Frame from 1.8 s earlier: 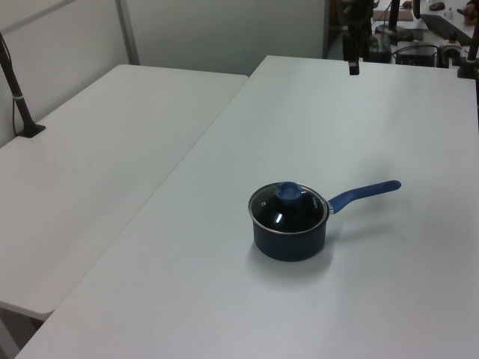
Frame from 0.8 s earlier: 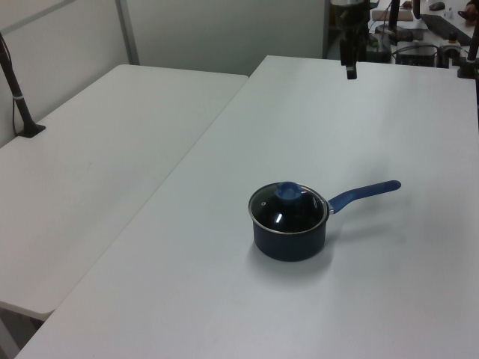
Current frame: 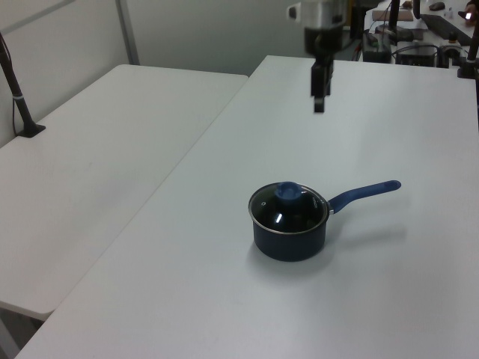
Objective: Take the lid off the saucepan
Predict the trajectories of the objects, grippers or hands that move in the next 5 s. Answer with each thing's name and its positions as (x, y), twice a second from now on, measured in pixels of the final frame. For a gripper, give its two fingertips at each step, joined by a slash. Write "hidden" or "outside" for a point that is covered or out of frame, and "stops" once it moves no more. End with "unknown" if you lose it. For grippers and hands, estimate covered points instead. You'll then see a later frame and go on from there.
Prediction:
gripper: (325, 97)/(319, 113) (300, 148)/(292, 169) (297, 174)/(290, 197) (296, 177)/(289, 200) (295, 181)/(288, 204) (294, 186)/(288, 207) (294, 189)/(288, 208) (290, 185)/(284, 203) (288, 178)/(282, 195) (289, 182)/(283, 200) (289, 185)/(284, 202)

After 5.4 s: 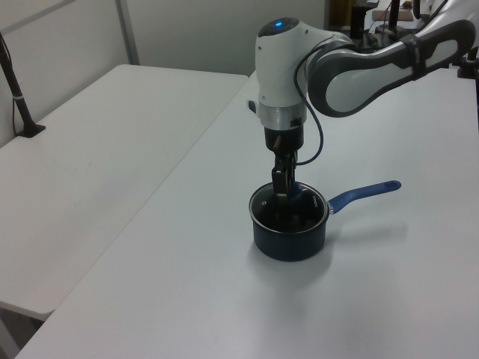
glass lid with blue knob: (289, 206) (290, 206) (296, 195) (298, 171) (305, 138) (322, 125) (328, 130) (329, 137) stops
gripper: (289, 185)/(284, 202) (290, 185)/(285, 202) (297, 175)/(292, 192) (299, 152)/(293, 167) (307, 118)/(301, 130) (326, 106)/(321, 116) (329, 116)/(324, 125) (331, 122)/(327, 132) (331, 122)/(327, 132) (332, 119)/(325, 132) (341, 92)/(332, 105)

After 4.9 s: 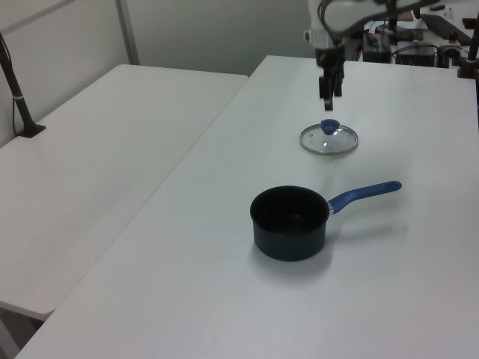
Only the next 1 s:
gripper: (338, 98)/(330, 111) (351, 67)/(343, 80) (358, 61)/(350, 74)

